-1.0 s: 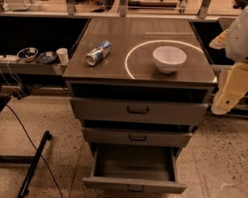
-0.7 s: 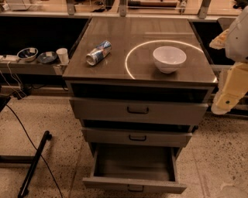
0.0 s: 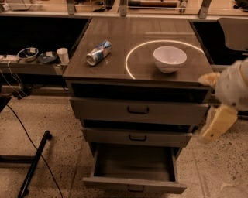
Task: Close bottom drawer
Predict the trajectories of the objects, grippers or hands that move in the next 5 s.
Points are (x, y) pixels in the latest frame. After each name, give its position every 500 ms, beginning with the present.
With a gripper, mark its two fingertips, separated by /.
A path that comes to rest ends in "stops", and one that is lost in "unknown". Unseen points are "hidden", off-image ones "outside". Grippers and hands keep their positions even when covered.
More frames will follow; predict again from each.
robot gripper with yellow fingers: (199, 80)/(202, 140) (199, 94)/(200, 150) (194, 110)/(195, 162) (186, 126)/(188, 175) (179, 142)/(181, 188) (175, 155)/(177, 193) (170, 167)/(174, 196) (167, 171)/(171, 196) (162, 180)/(165, 196) (156, 193)/(158, 196) (154, 196)/(155, 196)

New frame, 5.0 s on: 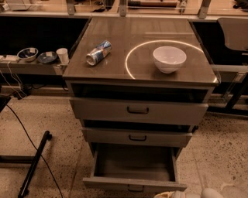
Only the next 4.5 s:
gray drawer with black handle: (134, 170) (134, 170) (134, 170) (134, 170) (134, 170) (135, 163) (135, 157) (135, 151) (135, 148) (135, 148)
robot gripper with yellow fingers: (154, 196)/(155, 196) (152, 196)/(152, 196) (151, 195)/(151, 196) (150, 193)/(150, 196) (149, 191)/(149, 194) (146, 181)/(146, 185) (143, 172)/(143, 175) (141, 165)/(141, 167) (140, 160)/(140, 163) (140, 160)/(140, 163)

